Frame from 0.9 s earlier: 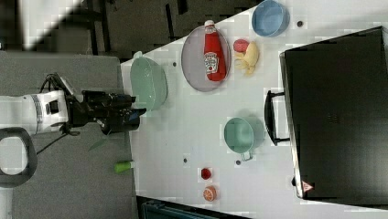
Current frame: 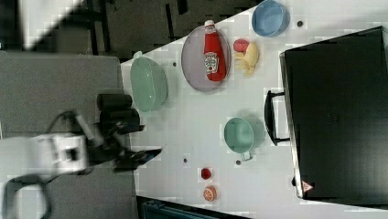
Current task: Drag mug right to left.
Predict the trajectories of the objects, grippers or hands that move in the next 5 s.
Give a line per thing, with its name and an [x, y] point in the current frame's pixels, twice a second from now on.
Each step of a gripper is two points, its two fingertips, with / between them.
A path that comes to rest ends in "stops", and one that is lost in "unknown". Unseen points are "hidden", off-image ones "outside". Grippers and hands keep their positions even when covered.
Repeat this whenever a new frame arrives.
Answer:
green mug: [244, 136] [244, 136] [244, 136] [243, 136] [243, 136] [234, 136] [223, 136] [212, 136] [199, 135] [188, 135] [179, 135]
black robot gripper: [144, 127]/[162, 150] [193, 135]/[211, 147] [212, 137]/[228, 144] [221, 137]/[233, 142] [230, 137]/[238, 139] [223, 136]/[229, 138] [212, 135]/[217, 136] [201, 134]/[205, 135] [189, 133]/[193, 134] [179, 134]/[182, 134] [171, 135]/[174, 136]

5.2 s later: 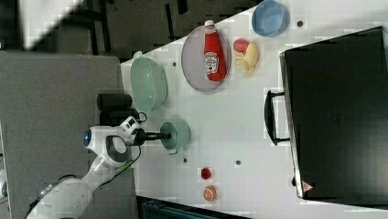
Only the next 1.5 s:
black robot gripper: [167, 136]/[171, 136] [142, 121]/[149, 131] [116, 107]/[128, 127] [94, 94]/[109, 123]

